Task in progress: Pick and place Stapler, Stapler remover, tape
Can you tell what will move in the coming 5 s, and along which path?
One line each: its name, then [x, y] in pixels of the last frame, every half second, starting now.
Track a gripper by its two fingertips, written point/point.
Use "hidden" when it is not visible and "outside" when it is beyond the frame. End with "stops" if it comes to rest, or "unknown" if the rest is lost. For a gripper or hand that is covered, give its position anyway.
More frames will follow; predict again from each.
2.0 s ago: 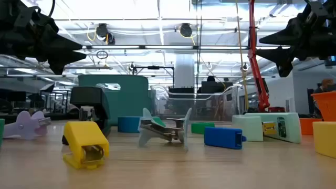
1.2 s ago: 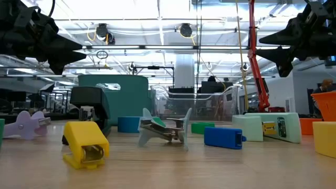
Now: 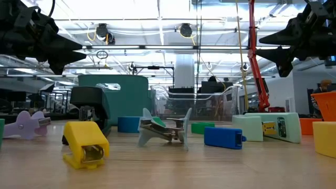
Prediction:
robot's left gripper: [85, 57]/[82, 49] [85, 57]/[82, 48] [86, 55]/[82, 46] [85, 20]/[79, 6] outside outside [130, 15]/outside [104, 46]/[125, 41] [86, 65]/[109, 64] [80, 64]/[108, 64] [75, 73]/[121, 72]

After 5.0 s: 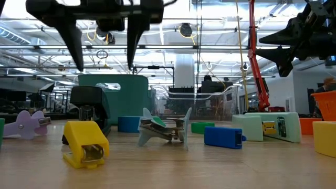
black stapler: [88, 115] [88, 115] [88, 115] [88, 115] [86, 115] [82, 96] [86, 50] [110, 14] [134, 23] [124, 50] [119, 67]
robot's left gripper: [75, 73]/[121, 72] [84, 91]/[132, 89] [74, 95]/[122, 96] [73, 126]/[115, 127] [79, 134]/[105, 134] [80, 130]/[101, 130] [85, 82]/[105, 80] [110, 28]/[125, 20] [138, 36]/[147, 29] [122, 59]/[131, 56] [119, 85]/[127, 84]
robot's right gripper: [258, 43]/[255, 54] [258, 43]/[255, 54] [258, 44]/[255, 55] [258, 44]/[255, 55] [258, 44]/[255, 55] [258, 44]/[255, 55] [258, 44]/[255, 55] [258, 44]/[255, 55] [258, 44]/[255, 55] [256, 46]/[254, 57] [254, 49]/[253, 59]

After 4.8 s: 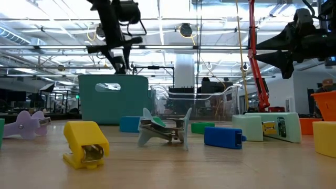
robot's left gripper: [119, 72]/[128, 71] [114, 96]/[123, 97] [110, 108]/[119, 109] [110, 108]/[119, 110] [109, 108]/[120, 110] [112, 99]/[127, 100] [125, 57]/[140, 49] [131, 34]/[146, 21] [129, 16]/[145, 1] [121, 14]/outside [96, 28]/[99, 10]
robot's right gripper: [254, 49]/[253, 59] [254, 49]/[253, 59] [254, 49]/[253, 59] [254, 49]/[253, 59] [254, 49]/[253, 59] [254, 49]/[253, 59] [254, 49]/[253, 59] [254, 49]/[253, 59] [265, 28]/[258, 41] [257, 11]/[248, 25] [233, 16]/[229, 30]

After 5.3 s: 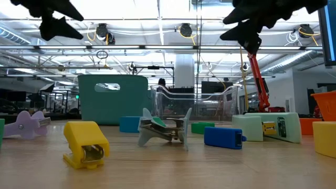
mint green stapler: [266, 127] [266, 127] [266, 127] [266, 127] [266, 127] [265, 127] [263, 126] [261, 124] [258, 122] [208, 63] [157, 4]
robot's left gripper: [82, 38]/[82, 20] [68, 46]/[62, 27] [61, 48]/[53, 30] [60, 46]/[52, 29] [61, 46]/[52, 29] [61, 46]/[52, 28] [61, 46]/[52, 28] [61, 46]/[52, 28] [61, 46]/[52, 28] [61, 44]/[53, 26] [75, 27]/[70, 7]
robot's right gripper: [220, 22]/[218, 37] [229, 29]/[232, 46] [254, 56]/[263, 73] [258, 70]/[271, 82] [260, 104]/[275, 113] [261, 110]/[273, 116] [256, 112]/[264, 116] [259, 117]/[265, 121] [255, 118]/[258, 120] [213, 45]/[215, 49] [157, 10]/[158, 13]

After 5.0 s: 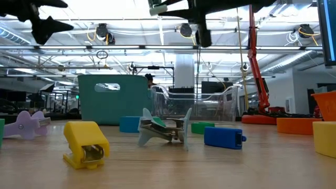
mint green stapler: [157, 4] [154, 23] [159, 26] [161, 24] [161, 25] [161, 25] [161, 25] [156, 33] [143, 54] [131, 75] [129, 80]
robot's left gripper: [75, 27]/[70, 7] [107, 18]/outside [135, 10]/outside [149, 17]/[161, 8] [156, 20]/[169, 11] [160, 18]/[166, 15] [162, 18]/[167, 14] [151, 21]/[157, 18] [140, 49]/[145, 46] [130, 74]/[137, 71] [131, 89]/[138, 87]
robot's right gripper: [157, 10]/[158, 13] [157, 26]/[158, 28] [163, 31]/[164, 33] [165, 29]/[166, 30] [165, 30]/[166, 31] [165, 30]/[166, 31] [163, 29]/[166, 32] [163, 32]/[169, 38] [172, 38]/[178, 44] [196, 28]/[198, 32] [210, 18]/[208, 26]

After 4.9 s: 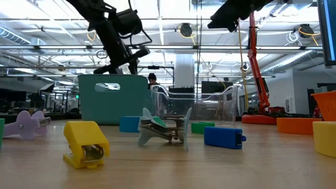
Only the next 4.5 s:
robot's left gripper: [131, 88]/[138, 85] [133, 96]/[141, 95] [127, 100]/[134, 100] [127, 110]/[135, 110] [127, 110]/[135, 109] [123, 111]/[143, 108] [128, 73]/[147, 66] [126, 26]/[140, 5] [115, 12]/outside [109, 46]/[119, 22]
robot's right gripper: [210, 19]/[208, 27] [212, 20]/[209, 28] [214, 23]/[211, 30] [214, 23]/[211, 30] [214, 23]/[211, 30] [214, 23]/[211, 30] [214, 23]/[211, 30] [213, 23]/[211, 31] [216, 15]/[213, 25] [219, 9]/[211, 24]

